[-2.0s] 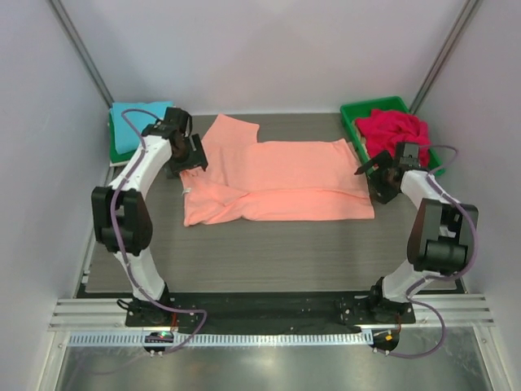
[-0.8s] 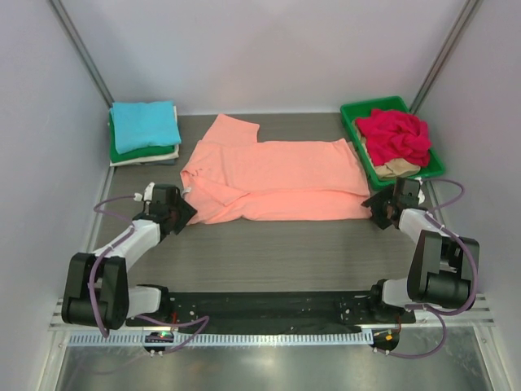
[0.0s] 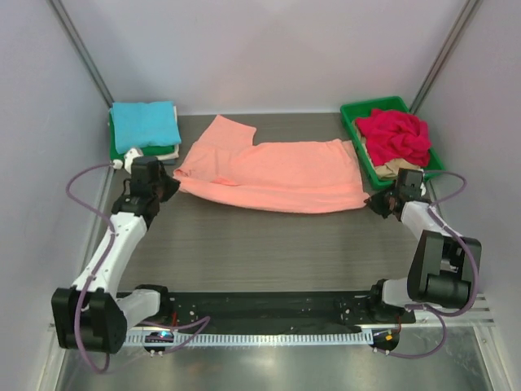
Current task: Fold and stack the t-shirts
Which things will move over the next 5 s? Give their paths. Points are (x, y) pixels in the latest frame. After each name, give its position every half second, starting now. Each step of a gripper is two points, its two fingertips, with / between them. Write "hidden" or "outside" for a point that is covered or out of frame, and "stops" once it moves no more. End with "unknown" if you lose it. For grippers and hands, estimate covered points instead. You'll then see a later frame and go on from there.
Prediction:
salmon pink t-shirt: (269, 171) (267, 199) (265, 208) stops
robot's left gripper: (176, 182)/(176, 182) (171, 225)/(172, 224) (162, 242)/(174, 228) (177, 181)/(192, 171) (198, 133)/(211, 128) (204, 144)/(218, 140) (201, 141)/(216, 137) (206, 138)/(215, 134) (212, 137)/(212, 137) (196, 148)/(196, 148) (189, 153)/(189, 153)
robot's right gripper: (367, 202)/(368, 202) (367, 231)/(367, 231) (366, 227)/(375, 246) (361, 210)/(372, 232) (351, 194)/(366, 212) (346, 195)/(362, 213) (346, 196)/(362, 213) (343, 197)/(359, 215) (336, 201)/(354, 217) (333, 163)/(355, 176) (338, 160)/(356, 168)

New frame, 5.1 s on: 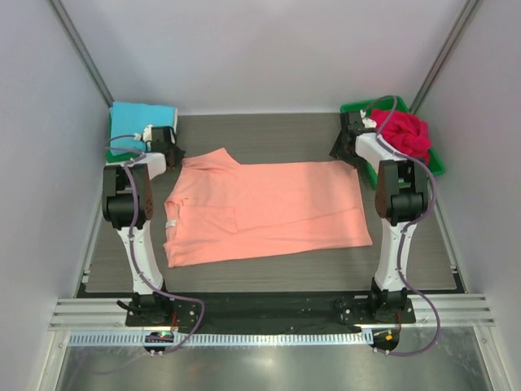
salmon pink t-shirt: (263, 208) (256, 208) (256, 208) (256, 207) (257, 207) (258, 210) (260, 216) (262, 222) (262, 223) (263, 222) (267, 214)
robot's left gripper: (180, 157)/(180, 157) (170, 160)/(170, 160) (172, 158)/(172, 158) (182, 145)/(182, 145) (198, 135)/(198, 135) (186, 161)/(186, 161) (175, 196)/(175, 196) (164, 219)/(173, 213) (184, 231)/(191, 225) (208, 225)/(216, 221) (261, 167)/(266, 166)
robot's right gripper: (337, 159)/(354, 167) (333, 146)/(350, 153) (334, 152)/(345, 156) (339, 154)/(340, 154) (344, 153)/(344, 154) (352, 172)/(352, 172) (355, 181)/(355, 181) (351, 180)/(372, 194) (316, 178)/(336, 187) (311, 193)/(331, 201) (257, 253)/(279, 253)

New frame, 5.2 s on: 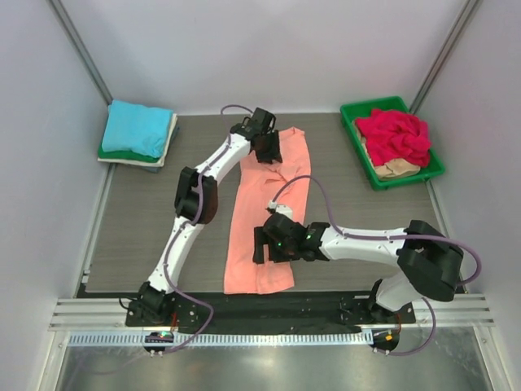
salmon pink t-shirt: (268, 212) (268, 212) (268, 212) (268, 207) (271, 197) (272, 190) (272, 189) (272, 189) (273, 188) (275, 186) (273, 164)
robot's left gripper: (274, 162)/(282, 161) (205, 134)/(236, 131) (208, 244)/(231, 239) (222, 240)/(244, 235) (228, 235)/(249, 230) (229, 237)/(243, 233) (230, 258)/(242, 254) (229, 261)/(241, 256) (233, 262)/(234, 262) (242, 247)/(242, 247) (230, 181)/(230, 181)
robot's right gripper: (255, 258)/(278, 256) (269, 188)/(295, 190) (253, 156)/(277, 156) (257, 151)/(278, 151) (258, 129)/(278, 133) (263, 126)/(285, 131) (289, 246)/(314, 251) (287, 260)/(303, 264) (301, 263)/(301, 263) (311, 250)/(312, 250) (305, 181)/(306, 181)

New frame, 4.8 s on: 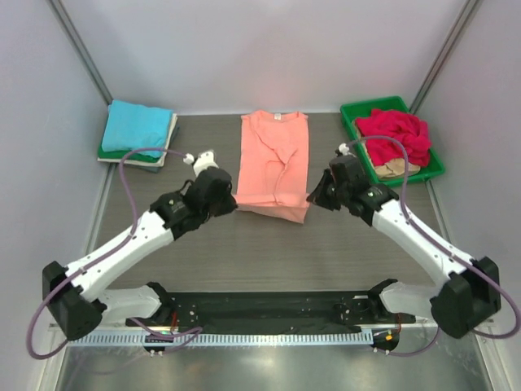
salmon pink t-shirt: (274, 165) (273, 163) (274, 161) (274, 160) (274, 160) (274, 160) (275, 165) (283, 180) (293, 201) (295, 204) (296, 205)
robot's left gripper: (233, 200)/(233, 200) (236, 161)/(236, 160) (245, 152)/(246, 152) (224, 151)/(246, 143) (221, 209)/(240, 199) (232, 207)/(243, 201) (240, 205)/(241, 205) (247, 239)/(247, 239) (238, 256)/(238, 256) (238, 263)/(256, 260) (251, 260)/(265, 257)
robot's right gripper: (310, 199)/(310, 199) (306, 170)/(306, 170) (308, 159)/(309, 159) (309, 139)/(327, 149) (297, 200)/(314, 209) (295, 200)/(303, 205) (300, 206)/(300, 206) (308, 228)/(308, 228) (320, 246)/(320, 246) (323, 248)/(323, 248) (324, 252)/(324, 252)

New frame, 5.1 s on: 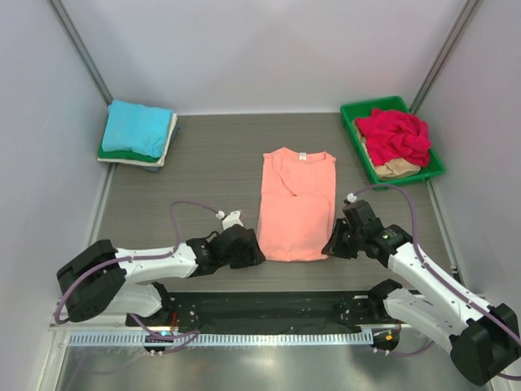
salmon pink t-shirt: (296, 205) (296, 205) (293, 208) (280, 214) (275, 204) (275, 200) (275, 196) (275, 194) (275, 192) (284, 196) (286, 198)
robot's left gripper: (250, 259)/(264, 257) (254, 254)/(260, 252) (255, 252)/(255, 252) (247, 260)/(247, 260) (246, 218)/(246, 218) (235, 190)/(236, 189) (236, 180)/(236, 180) (231, 167)/(244, 160) (245, 182)/(260, 176) (264, 213)/(273, 209) (240, 185)/(264, 180)
robot's right gripper: (324, 252)/(324, 252) (324, 253)/(324, 253) (324, 256)/(324, 256) (321, 258)/(321, 258) (315, 212)/(315, 212) (309, 180)/(309, 180) (302, 171)/(303, 171) (291, 153)/(312, 162) (282, 169)/(297, 175) (292, 206)/(297, 209) (290, 195)/(306, 202)

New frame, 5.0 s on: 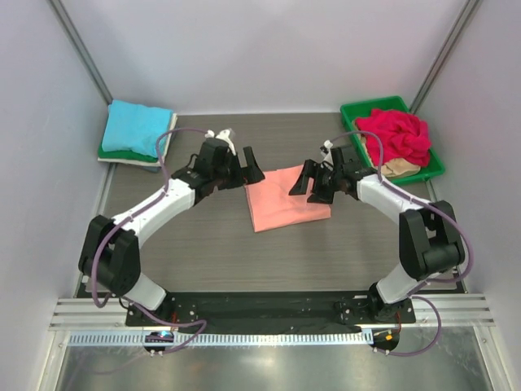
salmon pink t-shirt: (287, 198) (287, 198) (285, 198) (272, 192) (206, 162) (164, 131) (159, 123) (150, 114) (145, 114) (139, 117) (142, 122)
robot's left gripper: (239, 182)/(262, 177) (239, 191)/(256, 181) (255, 190)/(261, 185) (246, 179)/(247, 179) (193, 137)/(193, 137) (165, 109)/(165, 109) (147, 97)/(147, 97) (145, 92)/(145, 92) (131, 86)/(131, 86) (121, 95)/(121, 95) (108, 114)/(116, 112)
robot's right gripper: (290, 194)/(307, 200) (293, 196)/(311, 201) (294, 202)/(313, 208) (294, 200)/(312, 206) (293, 198)/(310, 204) (289, 200)/(305, 205) (286, 205)/(302, 209) (283, 209)/(300, 213) (279, 215)/(296, 220) (278, 219)/(296, 224) (278, 224)/(295, 229)

